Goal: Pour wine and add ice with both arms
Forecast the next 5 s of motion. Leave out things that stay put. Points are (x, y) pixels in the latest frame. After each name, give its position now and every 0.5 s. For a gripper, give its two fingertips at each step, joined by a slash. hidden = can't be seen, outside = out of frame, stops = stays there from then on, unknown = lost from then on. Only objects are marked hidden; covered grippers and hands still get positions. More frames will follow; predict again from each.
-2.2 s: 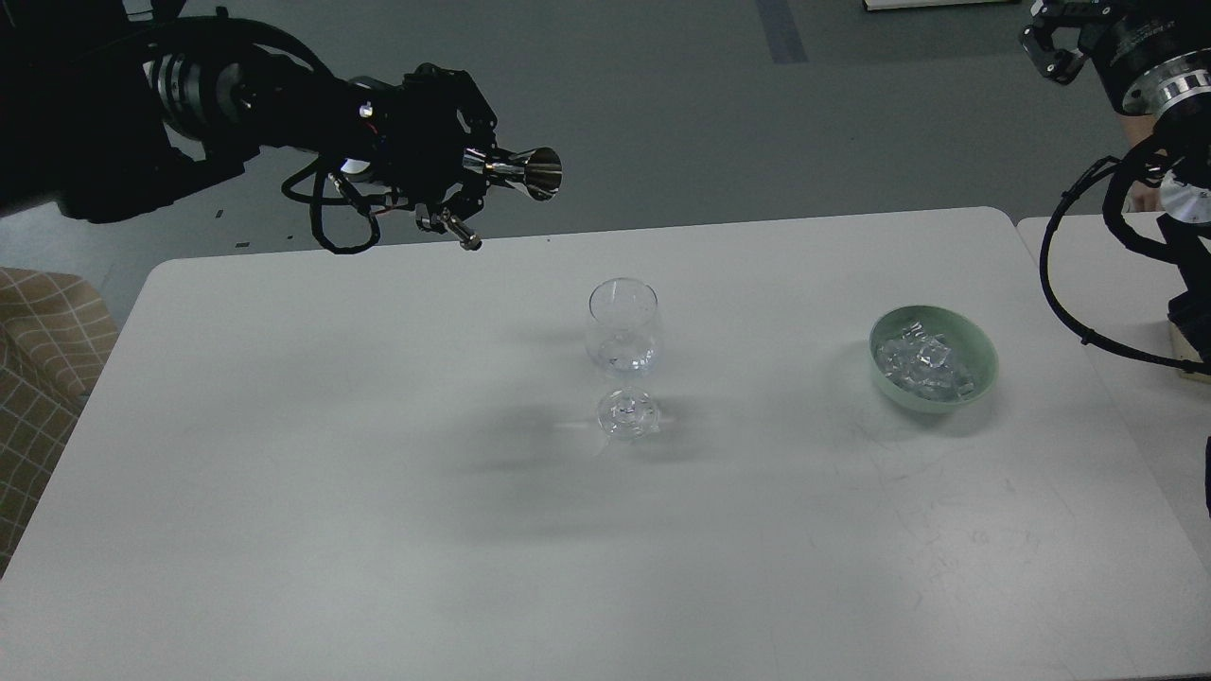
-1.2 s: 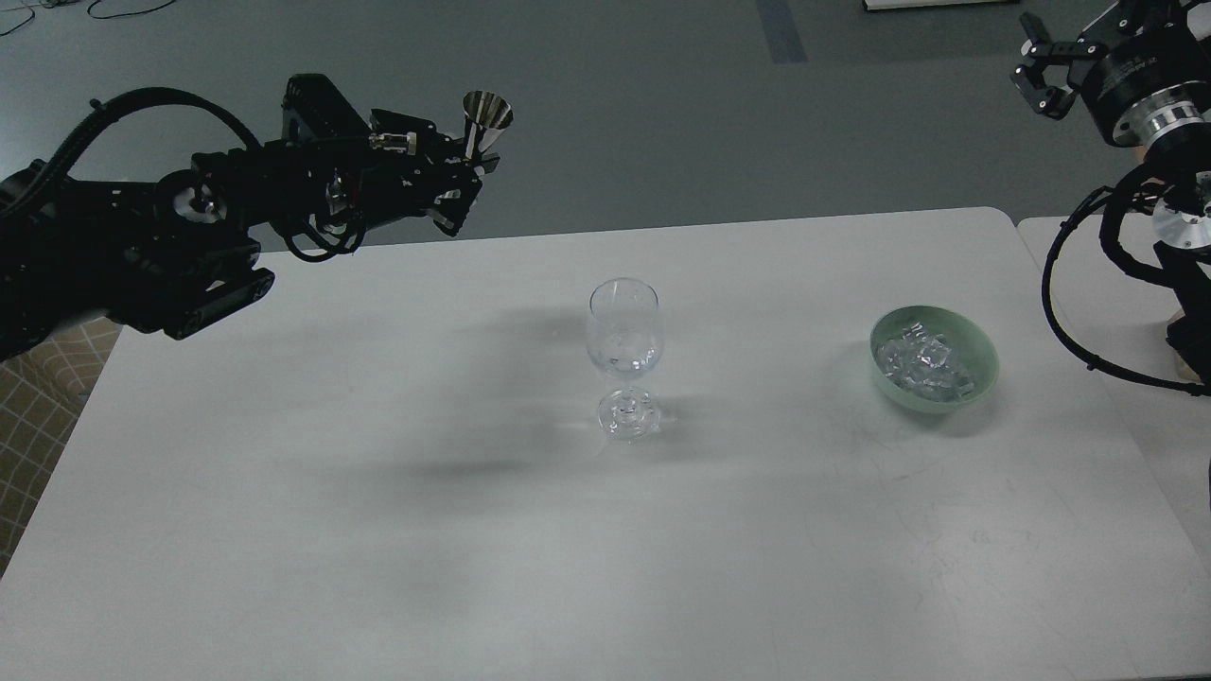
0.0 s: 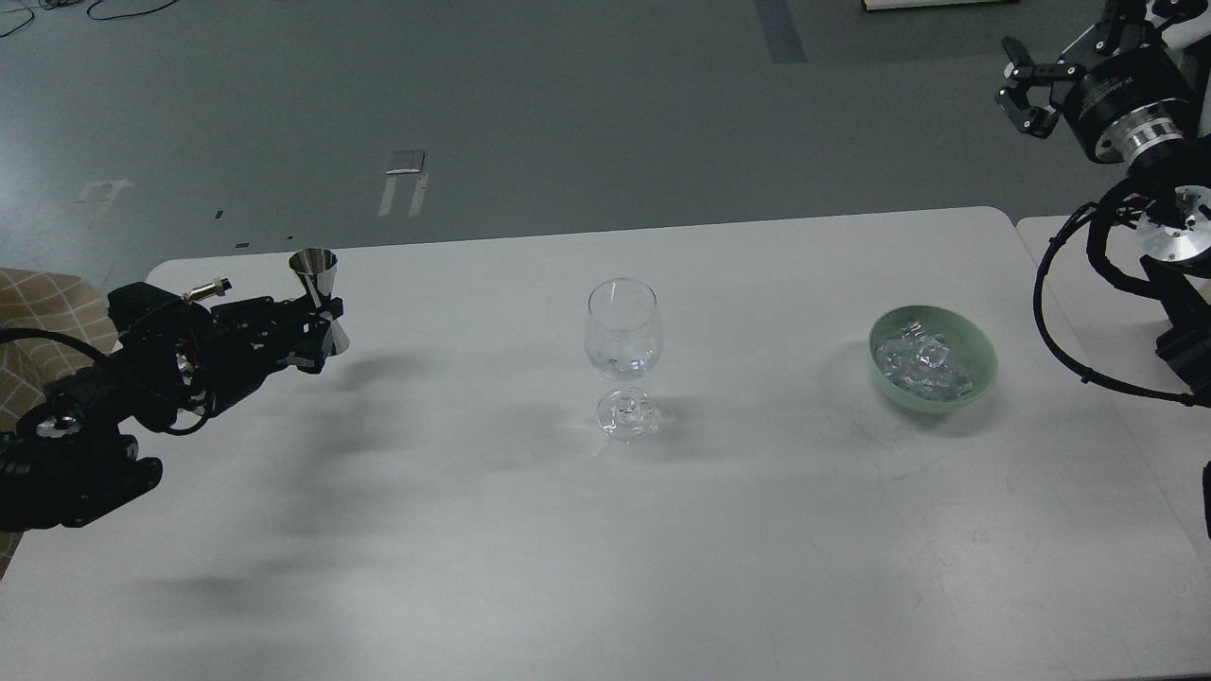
steel jigger: (320, 301) (293, 329) (284, 350) stops
robot's left gripper: (340, 304)/(323, 297) (308, 342)/(290, 337) (284, 370)/(265, 366) (236, 359)/(180, 349) (74, 159)/outside outside outside/(187, 22) outside/(216, 34) outside/(242, 43) outside/(255, 55) (159, 5)/(250, 73)
robot's right gripper: outside/(1014, 42) outside/(1016, 39) outside/(1013, 39) outside/(1019, 40) outside/(1023, 41) outside/(1041, 21) outside/(1079, 60) outside/(1110, 17) (972, 138)/(1044, 129) (943, 276)/(1005, 262) (925, 338)/(980, 324)

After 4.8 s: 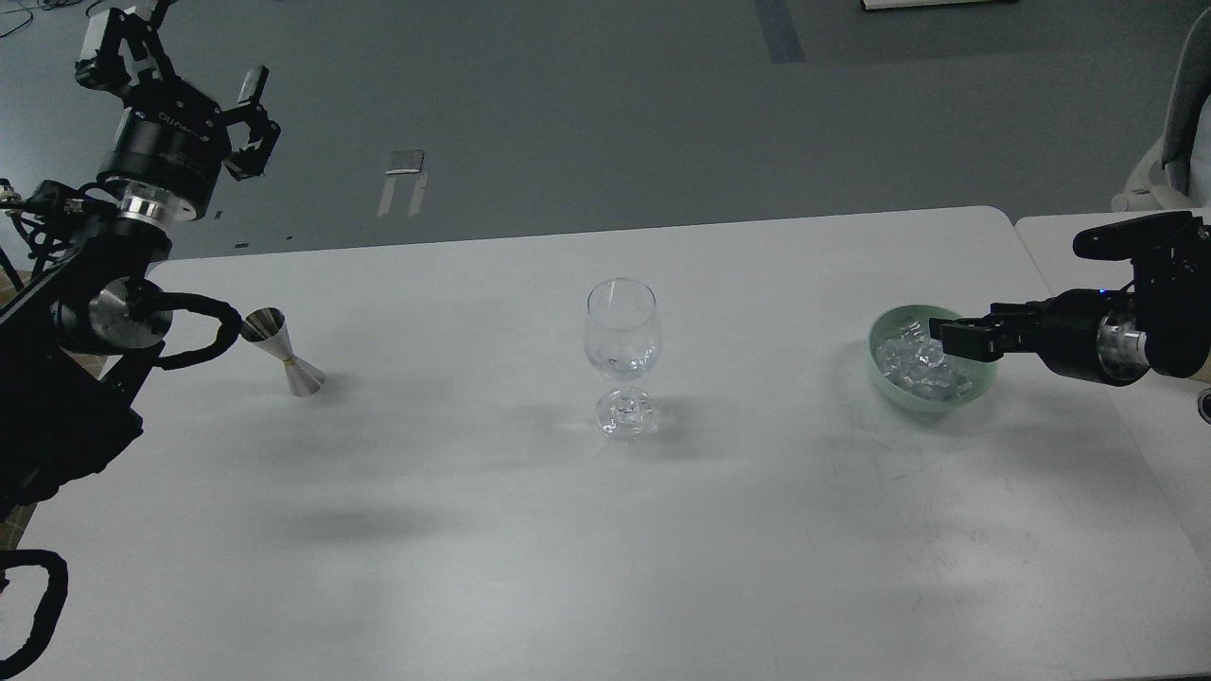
clear ice cube: (933, 352) (933, 352) (933, 352) (933, 352) (937, 348) (927, 257) (797, 179) (676, 191) (638, 212) (622, 246) (606, 281)
robot's left gripper: outside/(252, 66) (163, 14)/(252, 81) (159, 23)/(248, 90) (151, 31)/(239, 97) (145, 30)/(233, 96) (140, 34)/(228, 100) (133, 24)/(222, 91) (115, 20)/(209, 85) (86, 14)/(187, 77) (61, 5)/(165, 71) (58, 10)/(163, 75)
robot's right gripper: (933, 334)/(989, 320) (922, 354)/(974, 340) (906, 358)/(952, 346) (922, 355)/(953, 347) (939, 353)/(939, 353) (929, 276)/(929, 276) (791, 189)/(791, 189) (665, 208)/(665, 208) (637, 220)/(637, 220) (606, 277)/(606, 277) (601, 292)/(601, 292)

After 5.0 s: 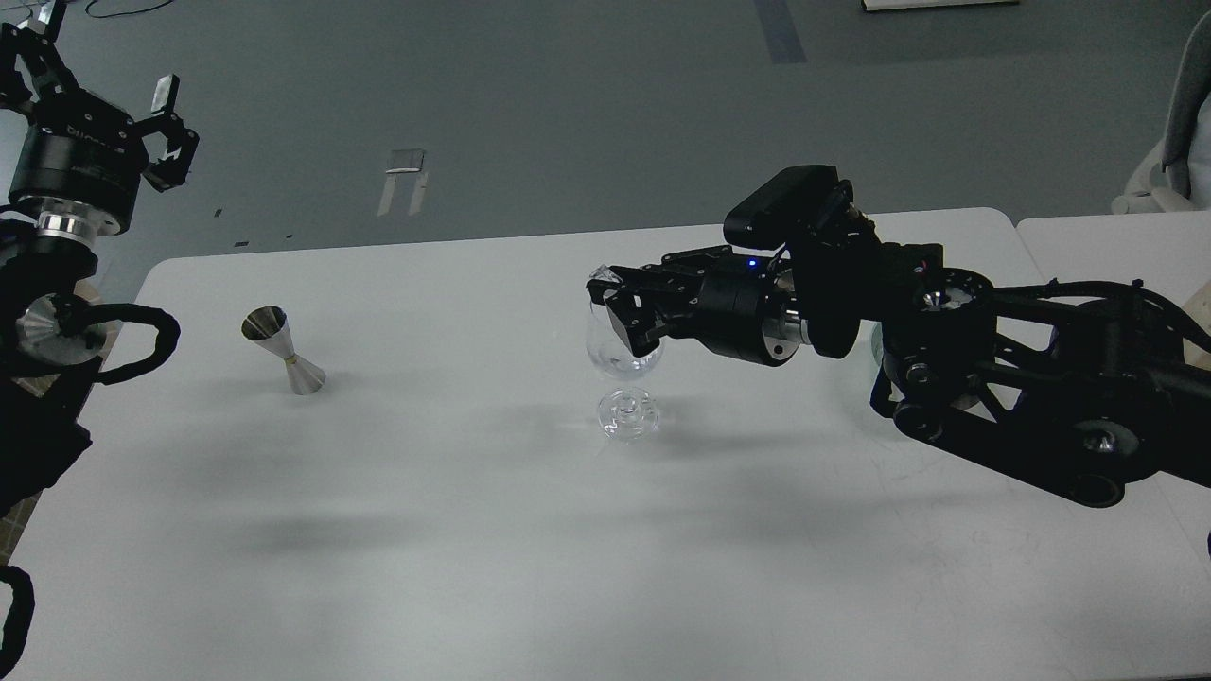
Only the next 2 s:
clear ice cube: (605, 282) (617, 291) (623, 343) (624, 355) (624, 356)
robot's left gripper: (58, 10)/(163, 74) (56, 8)/(162, 73) (51, 8)/(157, 72) (58, 10)/(163, 74) (82, 14)/(184, 77)
robot's right gripper: (601, 292)/(601, 292) (608, 291)/(623, 280) (604, 296)/(629, 278) (563, 172)/(639, 144) outside

